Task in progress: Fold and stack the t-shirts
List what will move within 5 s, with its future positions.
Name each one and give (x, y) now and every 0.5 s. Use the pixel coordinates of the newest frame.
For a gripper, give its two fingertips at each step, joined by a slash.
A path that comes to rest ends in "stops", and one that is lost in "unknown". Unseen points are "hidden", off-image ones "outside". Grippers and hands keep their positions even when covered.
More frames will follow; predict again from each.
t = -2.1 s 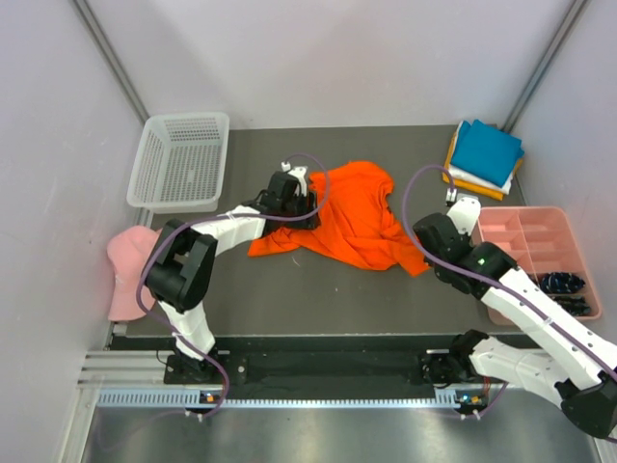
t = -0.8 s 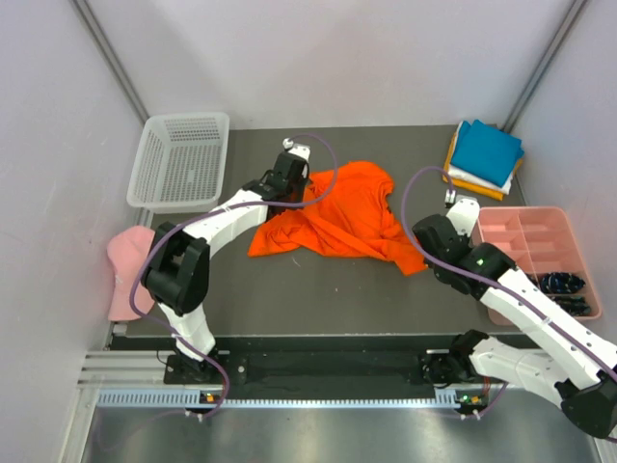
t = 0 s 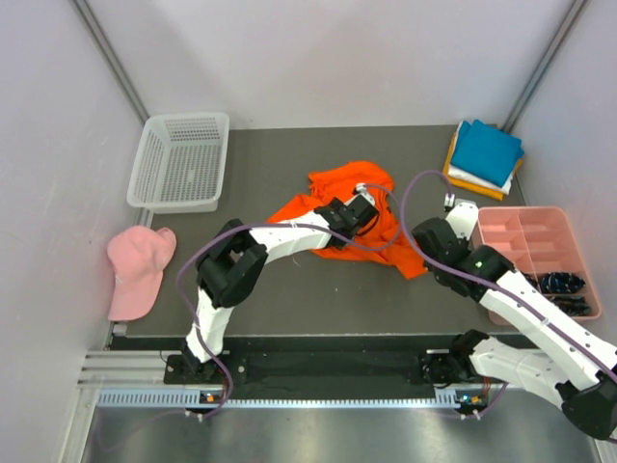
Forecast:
robot's left gripper: (317, 224)/(331, 235) (298, 203)/(328, 216) (303, 225)/(325, 225) (318, 228)/(331, 227) (308, 232)/(321, 231) (309, 235)/(321, 233) (311, 233)/(321, 231) (314, 231)/(323, 229) (315, 226)/(321, 225) (319, 224)/(319, 224) (307, 202)/(307, 202)

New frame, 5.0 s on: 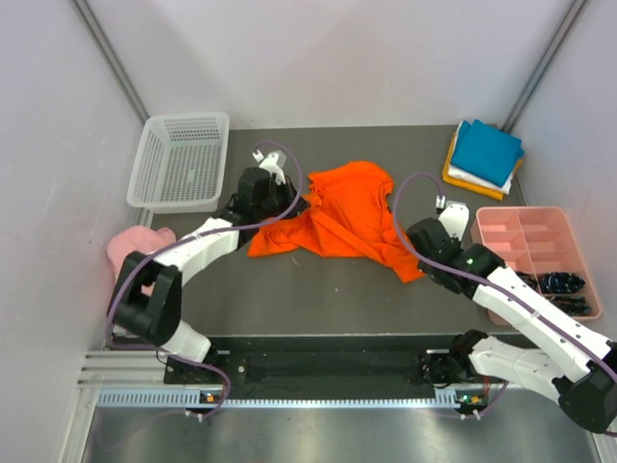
robot's left gripper: (308, 205)/(308, 205) (293, 203)/(293, 203) (302, 248)/(302, 248) (304, 242)/(304, 242) (304, 240)/(304, 240) (304, 239)/(304, 239) (304, 239)/(304, 239) (306, 239)/(306, 239) (295, 239)/(319, 238) (294, 238)/(314, 237) (297, 242)/(316, 242)

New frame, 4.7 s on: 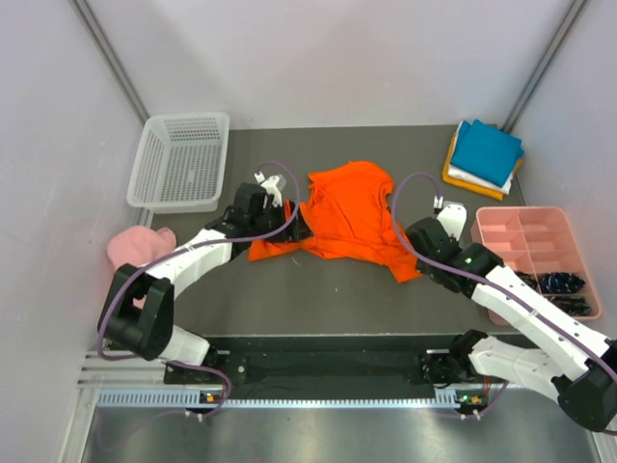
robot's left gripper: (292, 235)/(312, 234) (303, 249)/(322, 249) (304, 246)/(323, 247) (304, 246)/(323, 246) (299, 246)/(318, 245) (307, 247)/(323, 242) (306, 249)/(321, 243) (305, 250)/(319, 243) (304, 246)/(317, 239) stops

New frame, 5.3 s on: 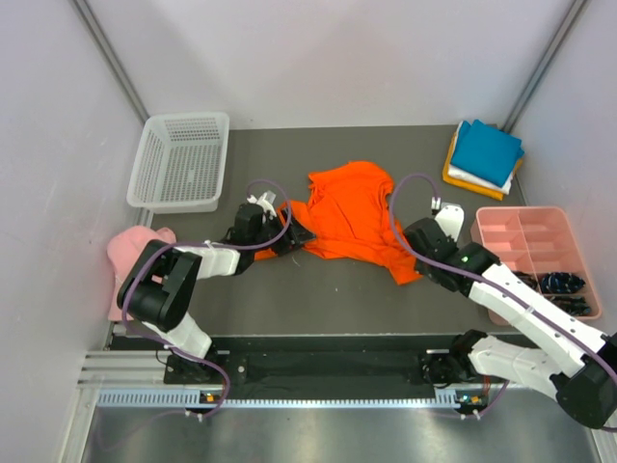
orange t-shirt: (344, 219) (344, 219) (344, 219) (344, 219) (343, 219) (339, 217) (336, 215) (334, 213) (338, 207) (346, 213) (355, 209)
robot's left gripper: (304, 244)/(315, 236) (304, 239)/(316, 232) (304, 241)/(315, 233) (304, 240)/(315, 233) (305, 243)/(316, 236) (310, 241)/(310, 241) (305, 235)/(305, 235) (258, 180)/(258, 180) (217, 172)/(217, 172) (189, 161)/(189, 161) (193, 154)/(193, 154)
robot's right gripper: (428, 260)/(428, 260) (427, 260)/(427, 260) (427, 260)/(427, 260) (427, 260)/(427, 260) (427, 260)/(427, 260) (428, 260)/(428, 260) (432, 259)/(432, 259) (444, 232)/(444, 232) (480, 196)/(480, 196) (533, 189)/(533, 189) (528, 180)/(528, 180)

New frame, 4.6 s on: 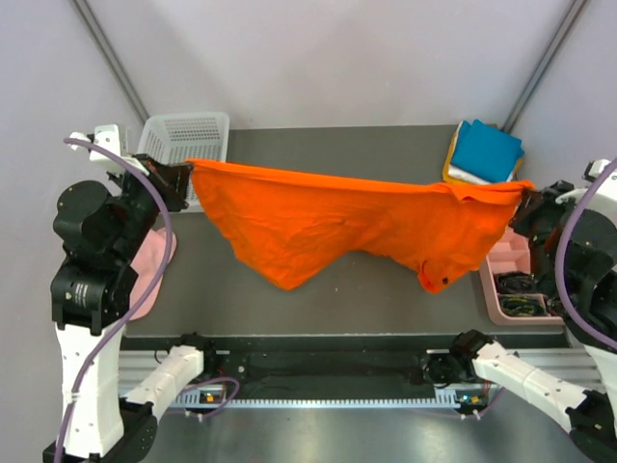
orange t-shirt: (349, 218) (356, 207) (352, 223) (339, 243) (341, 232) (355, 220) (350, 235) (340, 251) (336, 249) (331, 245) (330, 238)
robot's left gripper: (189, 162)/(189, 162) (191, 151)/(191, 151) (138, 166)/(138, 166) (138, 156)/(138, 156) (202, 148)/(202, 148) (204, 152)/(204, 152) (145, 162)/(145, 162) (183, 142)/(183, 142) (234, 169)/(234, 169) (246, 157)/(246, 157) (248, 144)/(248, 144)
robot's right gripper: (531, 188)/(531, 188) (536, 177)/(536, 177) (581, 194)/(581, 194) (581, 177)/(581, 177) (472, 151)/(472, 151) (471, 148)/(471, 148) (579, 192)/(579, 192) (530, 155)/(530, 155) (429, 162)/(429, 162) (424, 151)/(424, 151) (416, 143)/(416, 143)

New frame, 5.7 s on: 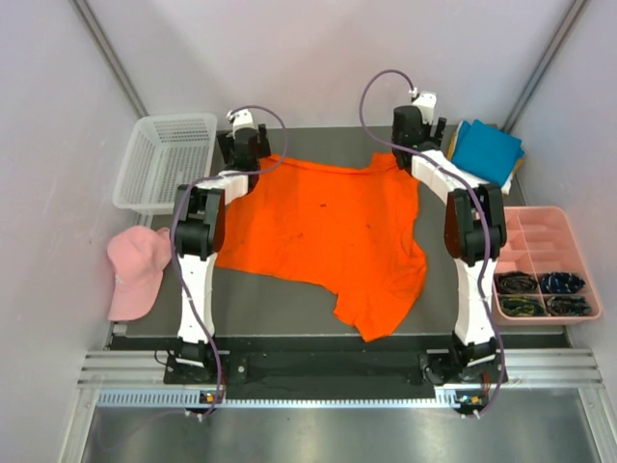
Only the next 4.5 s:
robot's left gripper: (230, 148)/(257, 143) (236, 152)/(263, 147) (280, 160)/(307, 161) (300, 172)/(323, 174) (300, 172)/(323, 176) (301, 171)/(323, 176) (301, 171)/(323, 176) (300, 172)/(322, 176) (299, 172)/(321, 176) (300, 168)/(323, 172)
robot's right gripper: (408, 136)/(435, 141) (407, 152)/(436, 157) (380, 169)/(410, 171) (372, 190)/(401, 192) (372, 198)/(400, 200) (366, 208)/(394, 209) (343, 213)/(372, 211) (346, 231)/(376, 226) (344, 235)/(373, 231) (344, 235)/(374, 232)

